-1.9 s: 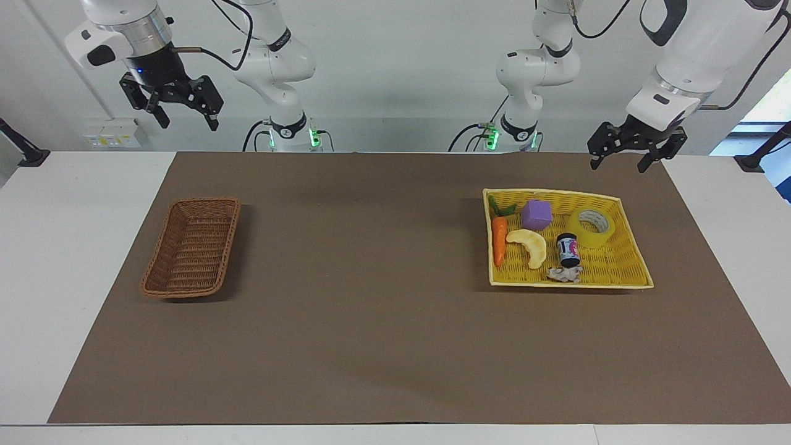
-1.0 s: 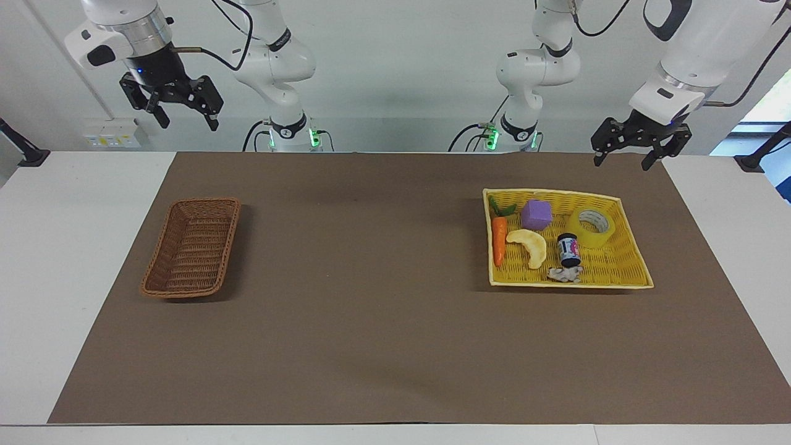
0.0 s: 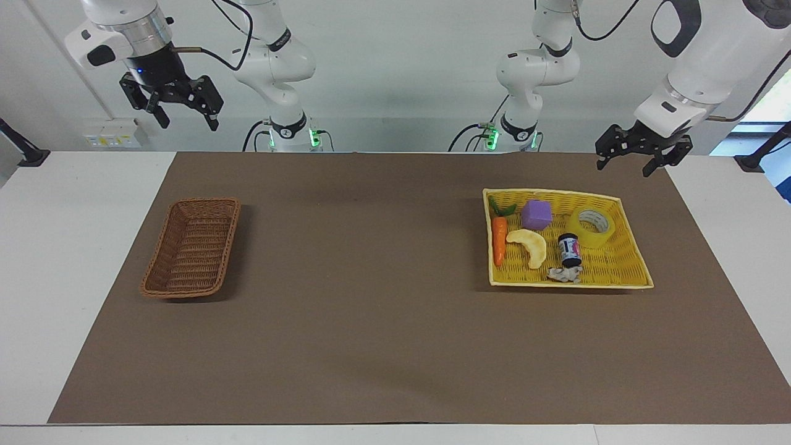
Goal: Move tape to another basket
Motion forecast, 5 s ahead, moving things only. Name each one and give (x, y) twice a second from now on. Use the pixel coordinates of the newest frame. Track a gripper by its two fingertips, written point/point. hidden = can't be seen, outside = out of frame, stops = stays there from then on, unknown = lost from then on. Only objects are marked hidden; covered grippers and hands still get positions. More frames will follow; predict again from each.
yellow tape roll: (591, 226) (591, 226) (591, 226) (591, 226) (591, 226) (591, 226) (590, 226) (589, 226) (606, 221) (624, 207) (600, 206)
robot's left gripper: (605, 170)/(647, 176) (606, 195)/(645, 204) (601, 218)/(636, 224) (595, 225)/(625, 230) (601, 225)/(626, 230) (597, 226)/(620, 231) (594, 229)/(614, 233) (599, 232)/(606, 234) (620, 226)/(627, 227) (639, 209)/(648, 209) (593, 210)/(602, 208)
robot's right gripper: (168, 124)/(214, 127) (168, 124)/(214, 127) (168, 124)/(214, 127) (168, 124)/(214, 127) (168, 124)/(214, 127) (168, 124)/(214, 127) (165, 123)/(211, 127) (164, 122)/(210, 126) (165, 122)/(211, 126) (193, 128)/(237, 127) (263, 168)/(305, 161)

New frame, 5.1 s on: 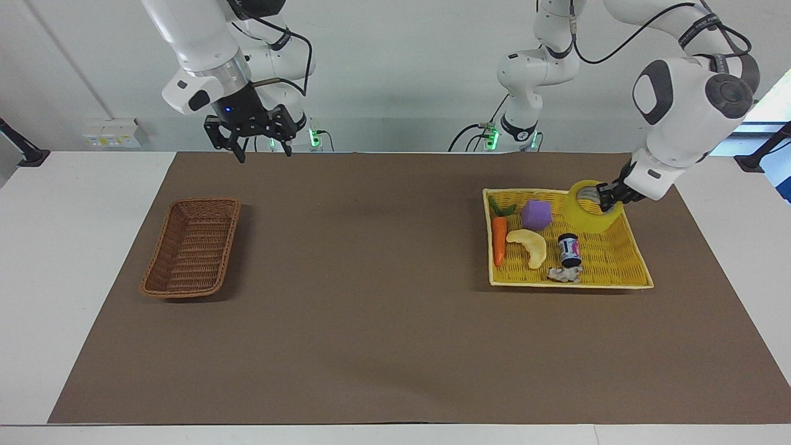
yellow tape roll: (592, 206) (509, 204) (429, 210) (412, 207) (398, 208) (392, 210) (388, 208) (385, 202) (383, 197) (372, 192) (371, 191)
robot's left gripper: (579, 210)/(588, 208) (518, 206)/(526, 205) (450, 212)/(457, 211) (420, 208)/(427, 207) (409, 209)/(416, 208) (404, 212)/(411, 210) (397, 208)/(404, 207) (395, 201)/(409, 199) (386, 190)/(417, 185) (372, 183)/(403, 181) (374, 182)/(406, 180)
robot's right gripper: (275, 174)/(317, 167) (328, 197)/(363, 188) (369, 200)/(403, 192) (359, 206)/(392, 200) (358, 207)/(389, 200) (357, 209)/(385, 202) (365, 206)/(377, 203) (366, 204)/(376, 202) (361, 202)/(370, 200) stops

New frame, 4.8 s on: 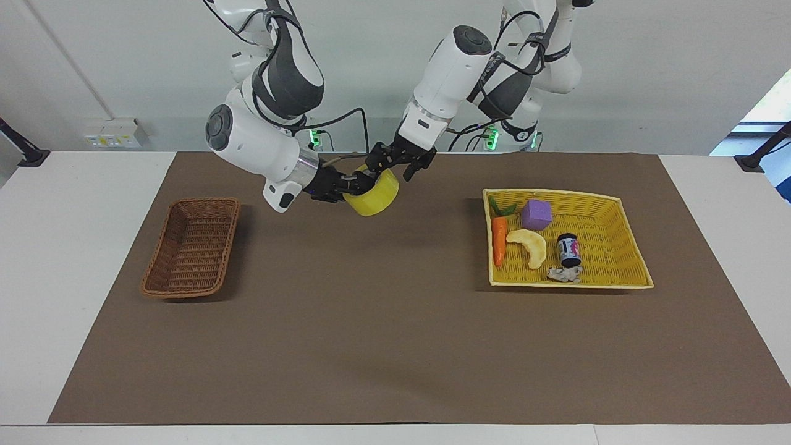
yellow tape roll: (371, 192) (372, 191) (369, 196) (366, 199) (362, 200) (277, 215) (245, 217) (205, 229) (195, 240) (193, 241) (196, 249)
robot's left gripper: (372, 183)/(404, 180) (378, 180)/(412, 180) (377, 184)/(412, 185) (380, 181)/(414, 181) (443, 179)/(475, 174) (531, 197)/(564, 195) (590, 192)/(629, 195) (598, 172)/(641, 175) stops
robot's right gripper: (358, 201)/(366, 198) (360, 199)/(369, 196) (353, 208)/(362, 206) (352, 208)/(360, 207) (345, 211)/(353, 209) (271, 223)/(280, 221) (205, 232)/(214, 231) (179, 247)/(189, 244) (176, 252)/(185, 249) (175, 256)/(187, 251) (159, 254)/(197, 245)

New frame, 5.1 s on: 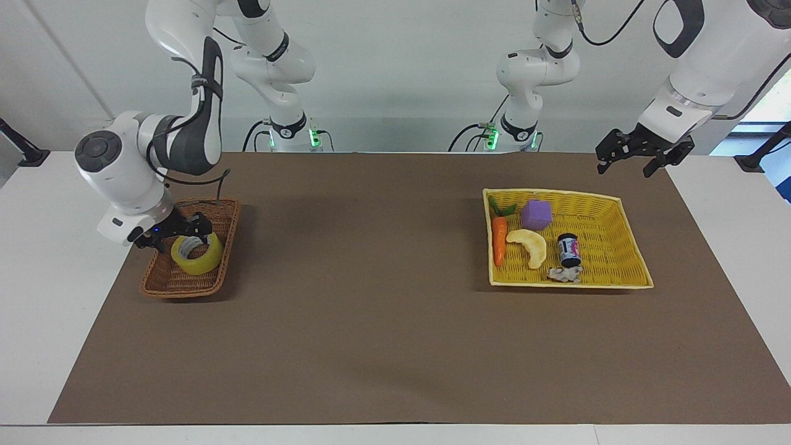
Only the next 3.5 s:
robot's left gripper: (603, 171)/(646, 173) (605, 167)/(649, 169) (611, 150)/(656, 152) stops
robot's right gripper: (165, 249)/(204, 241) (195, 210)/(237, 209) (177, 151)/(221, 152) (170, 132)/(216, 133) stops

